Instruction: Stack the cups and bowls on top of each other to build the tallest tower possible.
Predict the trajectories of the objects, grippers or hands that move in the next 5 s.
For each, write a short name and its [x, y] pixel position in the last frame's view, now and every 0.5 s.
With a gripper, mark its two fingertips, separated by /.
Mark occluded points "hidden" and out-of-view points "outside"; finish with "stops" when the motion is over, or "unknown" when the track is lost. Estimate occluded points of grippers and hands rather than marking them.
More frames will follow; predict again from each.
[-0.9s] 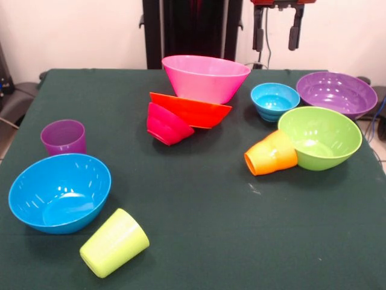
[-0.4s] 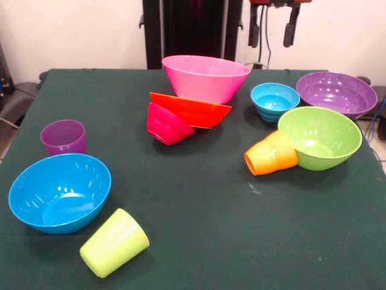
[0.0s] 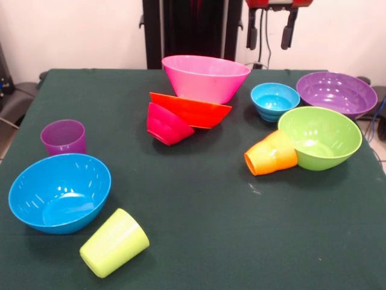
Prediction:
gripper: [284, 48]/[258, 48] [283, 53]/[258, 54] [284, 52]/[259, 53] [286, 54]/[261, 55] [288, 64]/[264, 66] [293, 72]/[269, 76] [310, 79]/[287, 84] [315, 81]/[292, 87] [309, 82]/[285, 88] stops

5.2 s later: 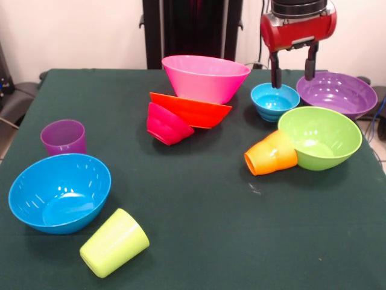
gripper: [308, 79]/[284, 85] [300, 76]/[276, 79] [281, 73]/[257, 73] [267, 71]/[242, 68] [286, 56]/[260, 53] [319, 49]/[291, 47] [329, 63]/[300, 61] [326, 84]/[296, 82] [312, 107]/[283, 104] [297, 119]/[269, 116] [290, 132]/[263, 129]

